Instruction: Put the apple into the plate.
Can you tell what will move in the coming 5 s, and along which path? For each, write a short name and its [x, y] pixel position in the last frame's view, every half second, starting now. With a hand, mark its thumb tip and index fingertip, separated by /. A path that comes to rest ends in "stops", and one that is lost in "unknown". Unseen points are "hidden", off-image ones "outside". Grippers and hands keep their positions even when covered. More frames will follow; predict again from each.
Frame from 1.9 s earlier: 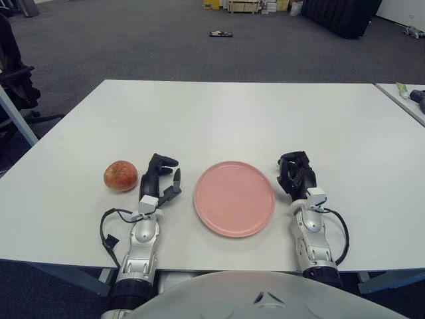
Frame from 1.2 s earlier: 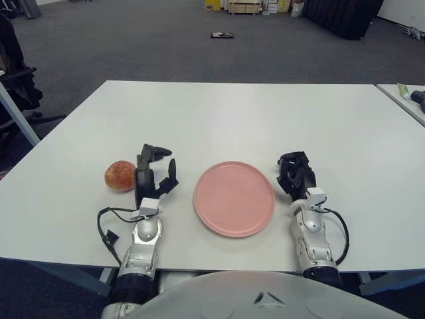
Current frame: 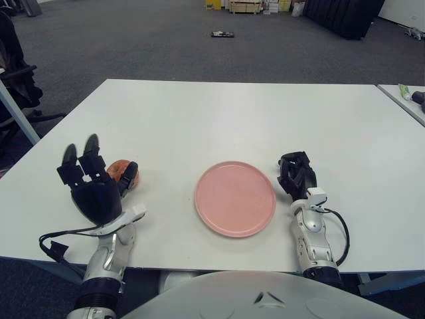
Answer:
red apple: [122, 175] [122, 175] [122, 175] [122, 175] [121, 175] [120, 171] [120, 165] [120, 160] [120, 156] [120, 152] [122, 152]
left robot hand: [134, 163]/[94, 135] [135, 170]/[79, 144] [140, 176]/[88, 148] [144, 176]/[97, 147] [148, 171]/[103, 139] [149, 166]/[109, 132] [148, 161]/[117, 124] [145, 156]/[120, 125] [141, 151]/[122, 128] [138, 146]/[124, 130] [138, 146]/[128, 134]

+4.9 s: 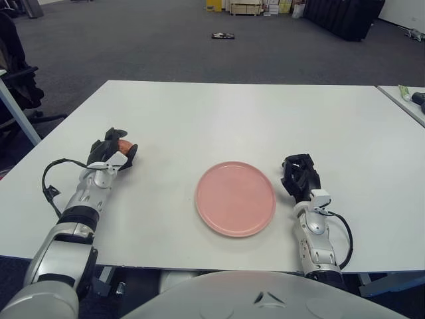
red apple: [120, 152] [128, 154] [130, 154] [131, 155] [131, 156] [131, 157] [131, 159] [131, 161] [141, 156] [161, 147] [191, 145]
left robot hand: [137, 145]/[127, 133] [143, 152]/[134, 137] [144, 157]/[141, 140] [145, 160]/[145, 142] [145, 161]/[144, 142] [144, 163]/[144, 143] [145, 165]/[144, 146] [145, 168]/[145, 149] [155, 164]/[156, 144] [173, 156]/[176, 137] [201, 157]/[207, 140]

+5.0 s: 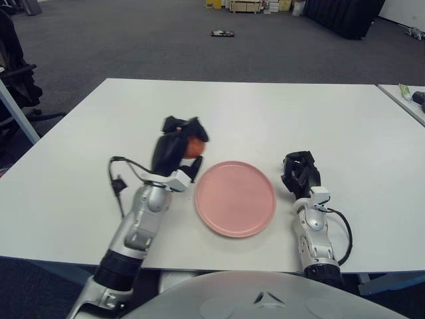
red apple: [191, 145] [228, 165] [233, 165] [234, 164] [227, 162] stops
left robot hand: [201, 157]/[207, 140] [232, 177]/[244, 166] [239, 188]/[252, 183] [244, 197]/[258, 199] [239, 201]/[252, 202] [243, 195]/[257, 186] [236, 181]/[246, 161] [224, 165]/[230, 137] [181, 153]/[184, 134] [165, 153]/[165, 143] [167, 154]/[165, 148]

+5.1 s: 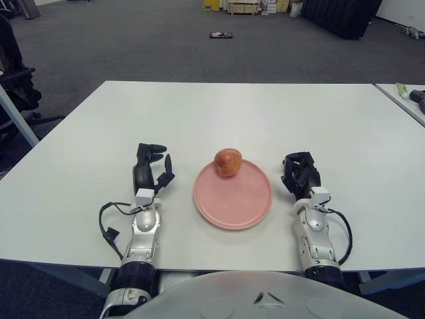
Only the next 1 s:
left robot hand: [168, 155]/[166, 148] [172, 156]/[170, 150] [176, 159]/[175, 153]

